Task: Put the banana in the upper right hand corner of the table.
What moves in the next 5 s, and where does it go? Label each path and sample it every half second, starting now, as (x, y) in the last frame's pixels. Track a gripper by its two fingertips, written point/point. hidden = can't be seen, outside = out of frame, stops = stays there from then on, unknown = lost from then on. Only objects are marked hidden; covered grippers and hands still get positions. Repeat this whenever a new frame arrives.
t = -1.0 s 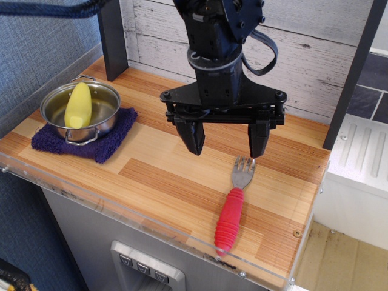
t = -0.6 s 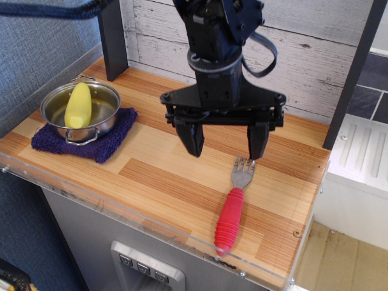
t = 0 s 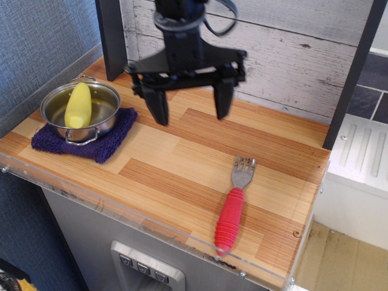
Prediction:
yellow toy banana: (78, 106) (78, 106) (78, 106) (78, 106) (78, 106) (74, 106) (73, 105) (102, 88) (132, 71) (214, 93) (283, 129)
black robot gripper: (164, 125)/(221, 118) (131, 96)/(183, 89) (99, 87)/(148, 83) (69, 91)/(116, 86) (51, 109)/(96, 106) (54, 119)/(91, 116) (58, 119)/(90, 117) (88, 104)/(120, 99) (118, 89)/(150, 82) (197, 109)/(234, 105) (264, 142)/(301, 142)

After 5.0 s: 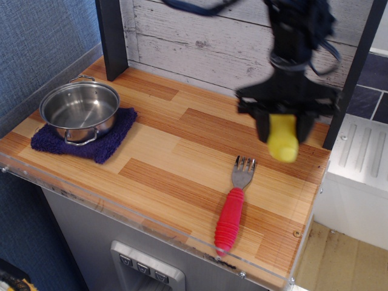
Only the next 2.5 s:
yellow toy banana: (283, 129) (302, 151) stops
black robot gripper: (264, 142)/(301, 142) (281, 163)/(316, 167) (272, 167)/(316, 172) (275, 149)/(325, 153) (284, 117)/(340, 119) (284, 82)/(349, 79)

